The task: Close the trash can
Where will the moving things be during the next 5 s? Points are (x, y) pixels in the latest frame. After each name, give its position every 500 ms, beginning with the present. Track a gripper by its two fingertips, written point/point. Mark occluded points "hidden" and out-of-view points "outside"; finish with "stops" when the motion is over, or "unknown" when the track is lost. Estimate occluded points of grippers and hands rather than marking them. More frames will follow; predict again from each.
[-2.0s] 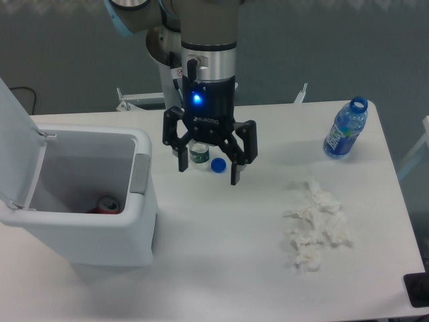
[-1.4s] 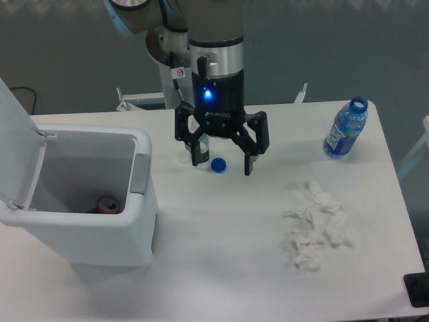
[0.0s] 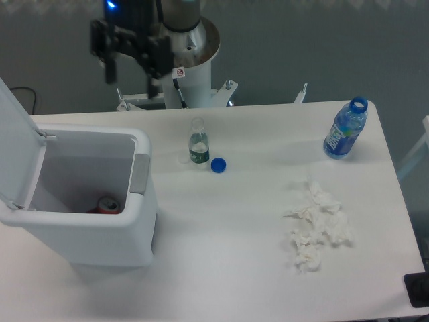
gripper: (150, 96)/(112, 82) (75, 66)/(36, 44) (53, 61)/(12, 36) (1, 68)/outside outside outside outside outside outside outside outside

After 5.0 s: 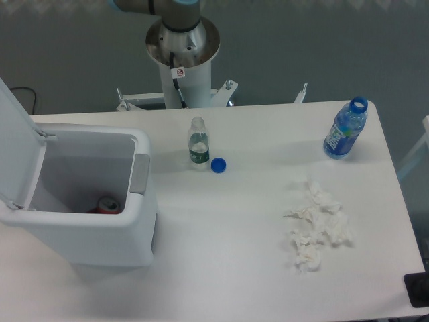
white trash can lid: (7, 140) (7, 140) (11, 140) (25, 144) (41, 150) (52, 158) (54, 160) (57, 162) (61, 164) (64, 166) (67, 168)
gripper: outside outside outside outside (40, 133)/outside (77, 140)/(31, 128) (91, 145)/(45, 134) (113, 150)/(66, 142) (131, 155)/(83, 149) (143, 160)/(94, 155) (152, 169)/(104, 164)

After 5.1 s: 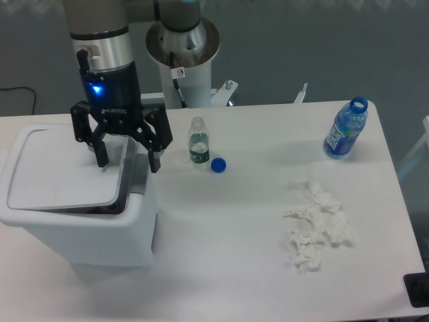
gripper: (153, 169)/(105, 164) (163, 171)/(114, 167) (166, 176)/(118, 172) (172, 182)/(124, 178) (172, 183)/(124, 179) (173, 187)/(126, 182) (173, 187)/(126, 183) (173, 187)/(126, 182) (173, 184)/(125, 179) (217, 174)/(169, 171) (288, 165)/(239, 162)

